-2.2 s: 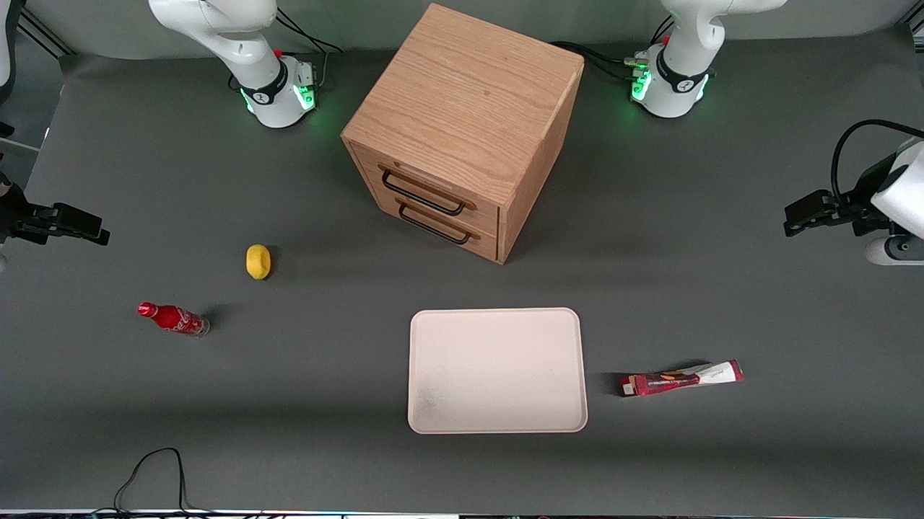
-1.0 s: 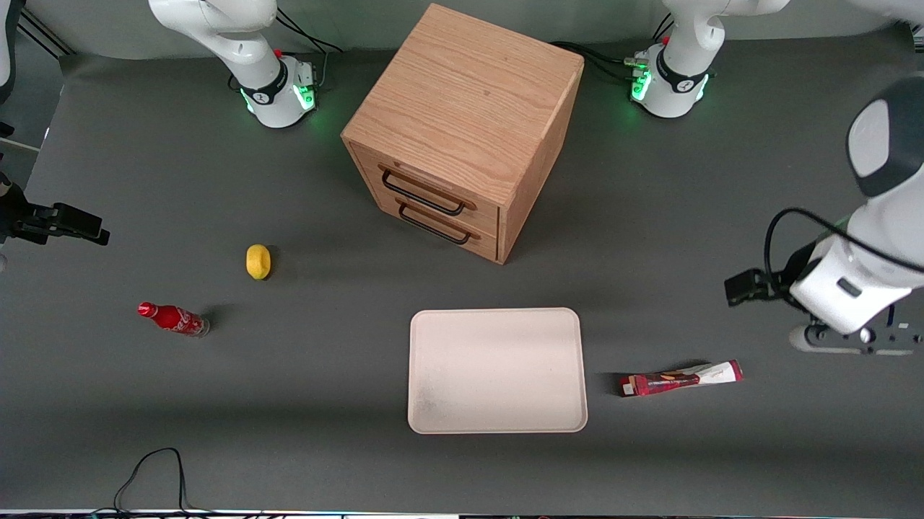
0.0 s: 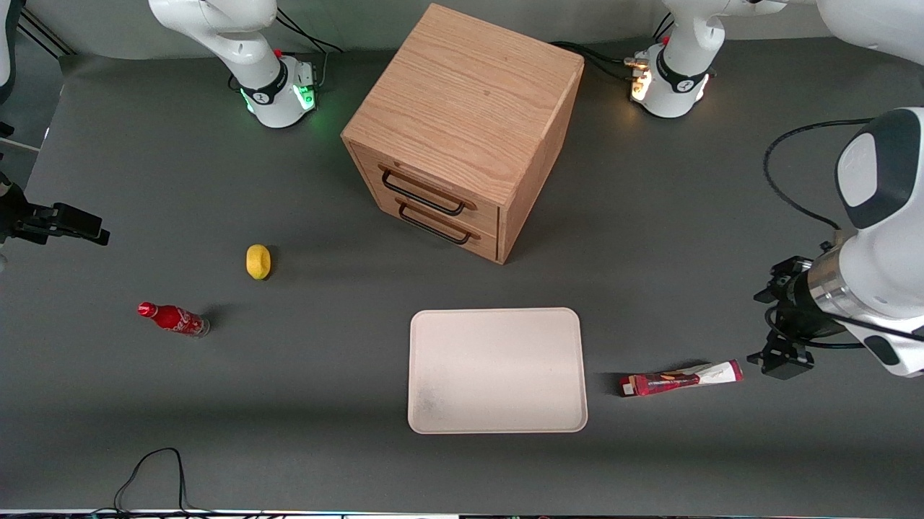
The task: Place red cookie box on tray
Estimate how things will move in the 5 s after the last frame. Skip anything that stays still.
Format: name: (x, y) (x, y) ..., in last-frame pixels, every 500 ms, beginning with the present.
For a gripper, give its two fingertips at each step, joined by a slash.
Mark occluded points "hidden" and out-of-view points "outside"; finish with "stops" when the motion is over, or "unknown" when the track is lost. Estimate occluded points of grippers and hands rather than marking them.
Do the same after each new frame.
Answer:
red cookie box: (681, 379) (681, 379) (681, 379) (681, 379) (681, 379) (686, 386) (711, 391) (766, 372) (740, 351) (660, 328) (618, 317)
gripper: (752, 359)/(759, 303) (734, 386)/(723, 331) (703, 409)/(693, 361) (691, 408)/(679, 363) (686, 403)/(677, 369) (681, 388)/(680, 386) (703, 393)/(703, 392) (780, 367)/(780, 365) (736, 351)/(736, 350) (633, 316)/(635, 315) (598, 301)/(599, 301)

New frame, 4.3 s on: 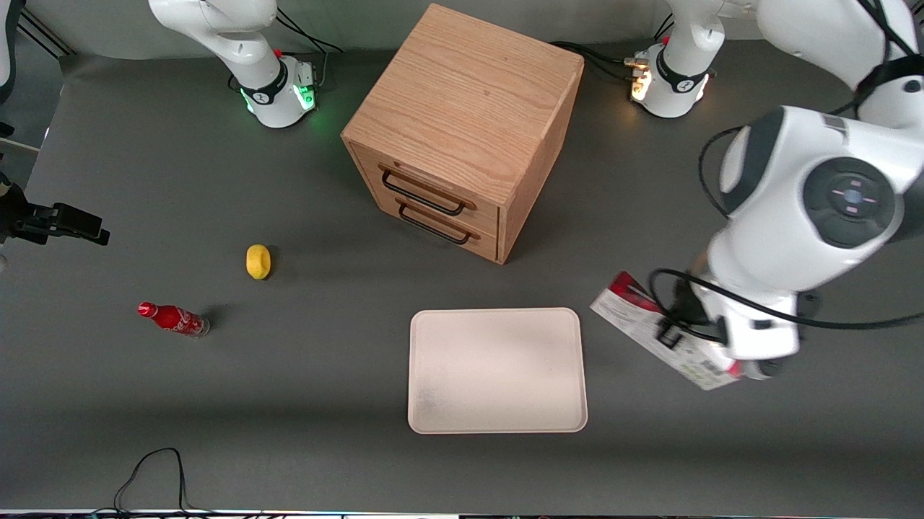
red cookie box: (674, 332) (633, 321) (591, 310) (573, 329) (565, 353) (565, 361) stops
gripper: (661, 325)/(662, 324) (608, 307)/(610, 306) (590, 299)/(591, 299) (573, 322)/(574, 322) (561, 348)/(562, 348) (564, 357)/(566, 357) (557, 359)/(572, 359) (554, 354)/(600, 353) (590, 306)/(646, 299) (665, 278)/(726, 269) (777, 240)/(842, 237)

